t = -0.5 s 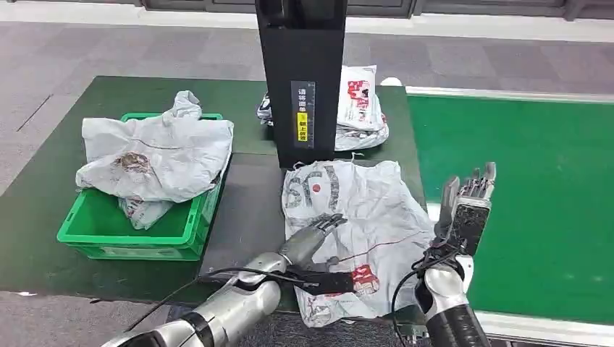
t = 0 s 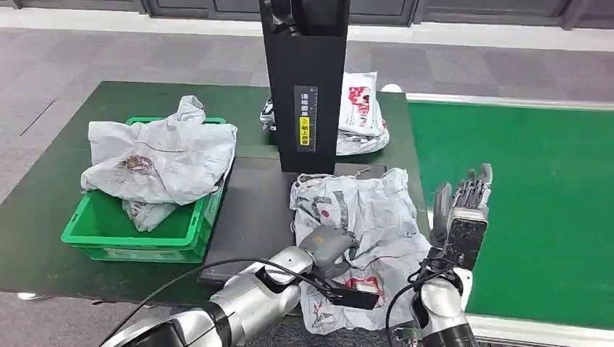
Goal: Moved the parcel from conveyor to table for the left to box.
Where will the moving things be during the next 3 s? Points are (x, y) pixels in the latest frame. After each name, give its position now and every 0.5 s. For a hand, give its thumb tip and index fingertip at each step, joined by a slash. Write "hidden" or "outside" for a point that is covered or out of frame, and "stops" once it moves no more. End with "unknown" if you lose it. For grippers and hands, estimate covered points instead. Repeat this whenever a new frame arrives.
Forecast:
white parcel bag with red logo: (360, 249) (317, 216) (273, 182) (211, 159) (139, 146) (93, 162) (102, 182)
white parcel bag with brown stain: (155, 154) (149, 155) (143, 156) hidden hidden (133, 156) (133, 156)
left robot hand: (349, 265)/(357, 241) (295, 206)/(296, 183) (242, 147)/(235, 125) (173, 122)/(164, 103) (118, 106)/(104, 89) (134, 108)/(120, 91) (190, 113)/(180, 95)
right robot hand: (445, 184)/(486, 165) (472, 197)/(496, 177) (499, 211)/(507, 189) (509, 219)/(512, 192) (516, 226)/(516, 196) (517, 223)/(518, 192) (519, 215)/(518, 183)

